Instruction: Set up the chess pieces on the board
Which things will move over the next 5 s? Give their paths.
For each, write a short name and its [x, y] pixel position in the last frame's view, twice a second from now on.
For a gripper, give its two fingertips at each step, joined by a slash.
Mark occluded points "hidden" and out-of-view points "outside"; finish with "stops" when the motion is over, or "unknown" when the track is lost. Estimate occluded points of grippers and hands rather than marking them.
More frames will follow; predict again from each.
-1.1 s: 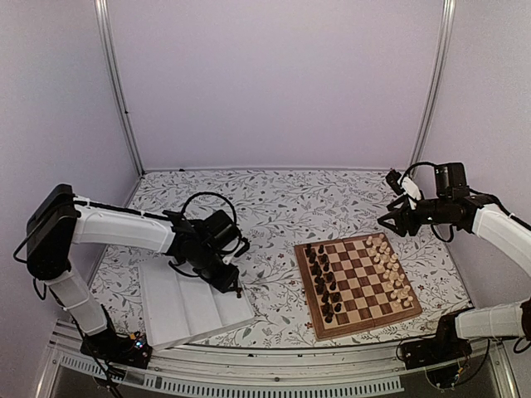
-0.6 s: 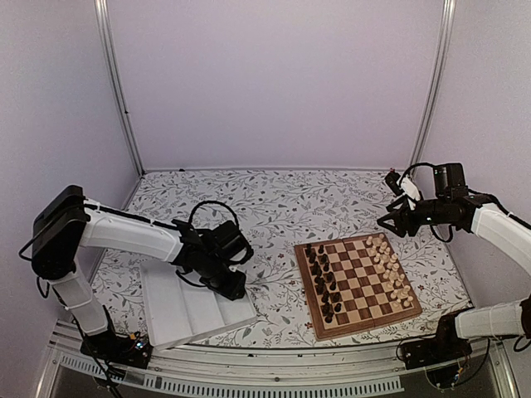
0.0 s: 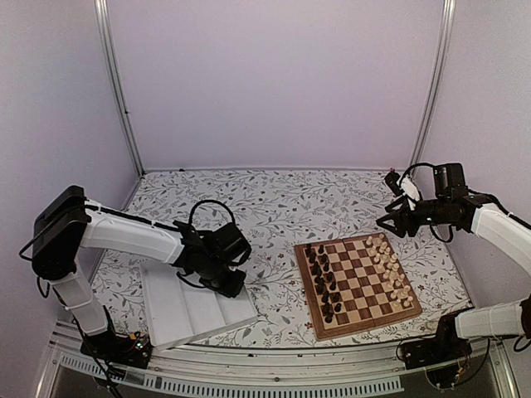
dark chess pawn: hidden [252, 263] [270, 260] hidden hidden [294, 238] [306, 226] [310, 225] [312, 225] stops
robot's left gripper: [235, 292]/[238, 293] [238, 275]/[240, 276] [268, 263]/[269, 264] [276, 266]/[277, 266] [276, 264]/[279, 265] [269, 228]/[273, 234] [303, 218]/[309, 232] [306, 215]/[311, 228] [307, 218]/[310, 225] [306, 217]/[309, 223] [309, 217]/[310, 220]
robot's right gripper: [378, 222]/[387, 210] [352, 232]/[353, 214] [301, 266]/[296, 242] [282, 272]/[276, 253] [280, 266]/[279, 260] [301, 233]/[301, 227] [310, 228]/[309, 223] stops

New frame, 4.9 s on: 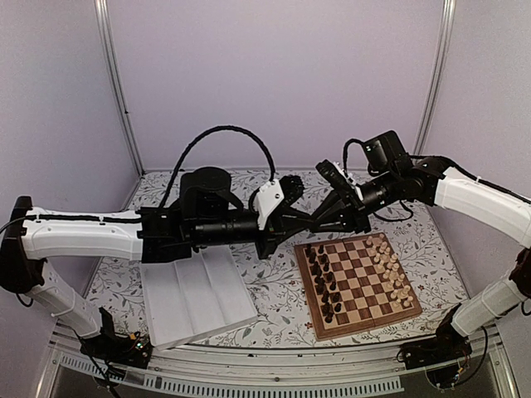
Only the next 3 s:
dark chess pawn: [313, 223] [321, 219] hidden hidden [342, 318] stops
robot's left gripper: [308, 217]/[310, 221] [321, 217]/[322, 220] [340, 270]/[340, 272] [347, 299]/[347, 302] [347, 313]/[347, 316] [346, 310]/[346, 317] [346, 300]/[345, 310]
robot's right gripper: [311, 229]/[309, 225] [348, 237]/[345, 217] [381, 218]/[388, 206] stops

